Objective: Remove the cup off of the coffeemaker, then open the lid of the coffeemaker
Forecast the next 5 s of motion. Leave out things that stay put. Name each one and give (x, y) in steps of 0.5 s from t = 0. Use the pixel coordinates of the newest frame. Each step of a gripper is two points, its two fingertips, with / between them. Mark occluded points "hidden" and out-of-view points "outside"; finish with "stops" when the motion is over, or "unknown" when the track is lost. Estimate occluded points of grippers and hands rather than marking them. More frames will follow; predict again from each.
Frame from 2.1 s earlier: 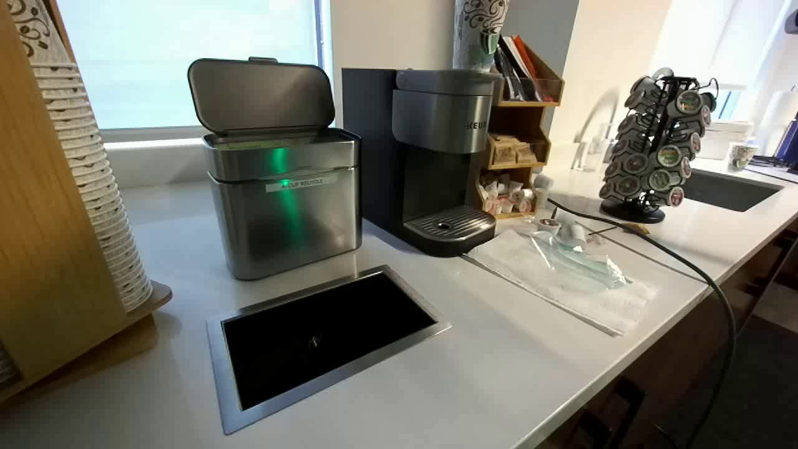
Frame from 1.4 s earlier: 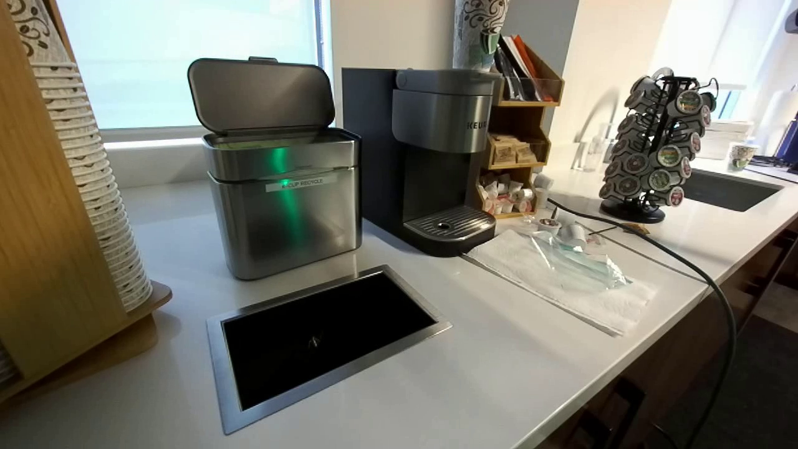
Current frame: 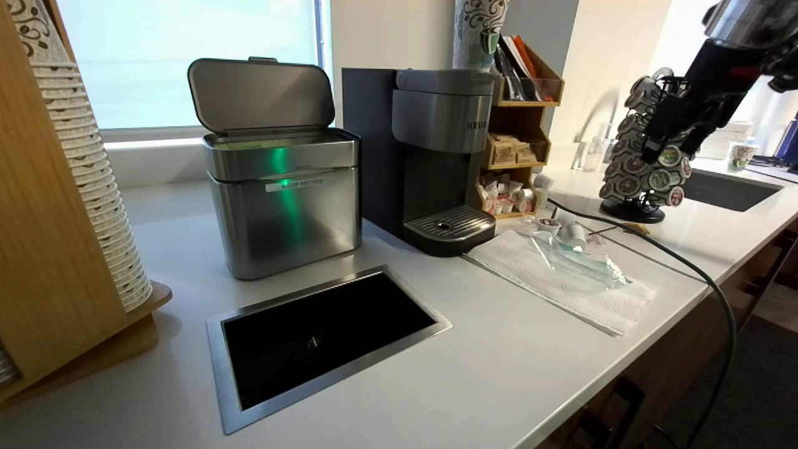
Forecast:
gripper: (685, 153)/(649, 163) (660, 152)/(625, 164) (620, 111)/(588, 122) (573, 46)/(543, 48) (554, 40)/(525, 38) (557, 1)/outside outside outside outside outside outside

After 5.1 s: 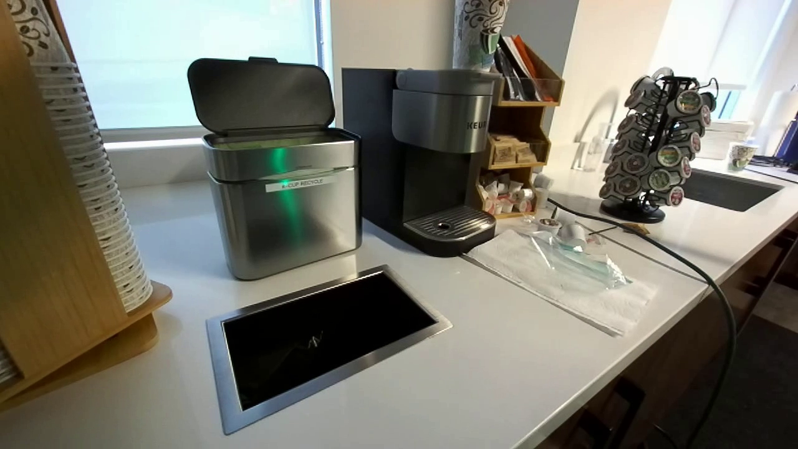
patterned paper cup: (479, 29) (479, 29) (485, 26) (489, 18) (597, 5) (680, 11) (689, 39) (715, 111) (692, 130) (655, 146) (616, 149)
gripper: outside outside (520, 8)/(501, 2) outside outside outside outside (750, 82)/(745, 82) (721, 108)/(717, 108) (674, 127)/(671, 127) (639, 132)/(636, 132)

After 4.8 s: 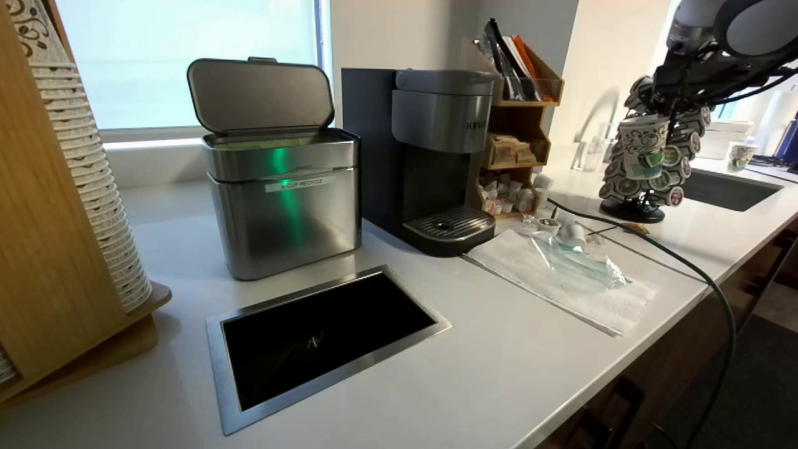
patterned paper cup: (643, 147) (595, 149) (586, 149) (578, 166) (571, 183) (571, 187) stops
gripper: (668, 125)/(665, 125) (611, 132)/(609, 131) (610, 128)/(607, 128) (597, 153)/(595, 152) (589, 170)/(586, 170) (589, 175)/(582, 174) (601, 165)/(571, 159) (619, 113)/(577, 107) (600, 123)/(561, 115) (607, 90)/(571, 97) (598, 96)/(565, 106)

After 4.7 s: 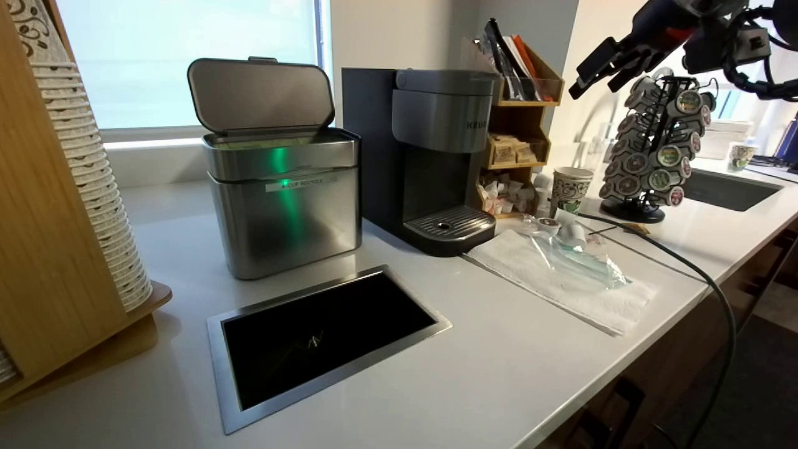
gripper: (608, 88)/(573, 96) (592, 102)/(567, 116) (626, 61)/(619, 86) (626, 62)/(619, 86) (626, 62)/(618, 86) (626, 62)/(618, 86) (622, 60)/(616, 85) (580, 51)/(590, 86) (575, 36)/(585, 76) (543, 38)/(551, 83) (510, 42)/(516, 89)

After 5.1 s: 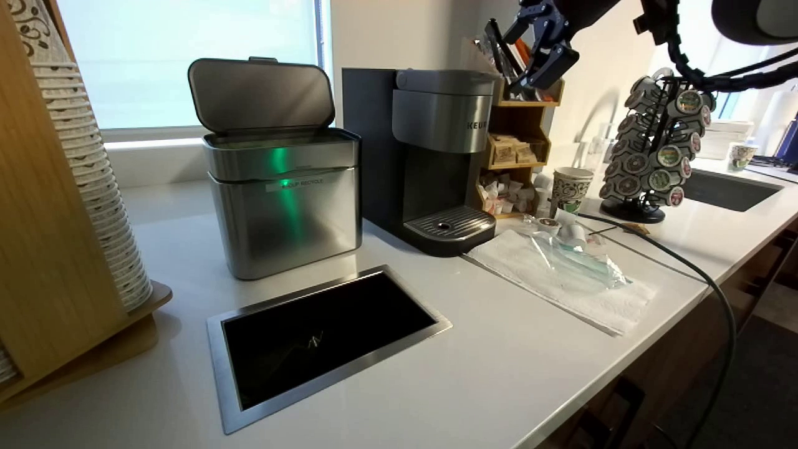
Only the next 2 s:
gray coffeemaker lid: (445, 82) (445, 82) (445, 81) (446, 53) (426, 44)
gripper: (505, 43)/(511, 90) (492, 42)/(496, 88) (483, 35)/(488, 81) outside/(482, 22) outside

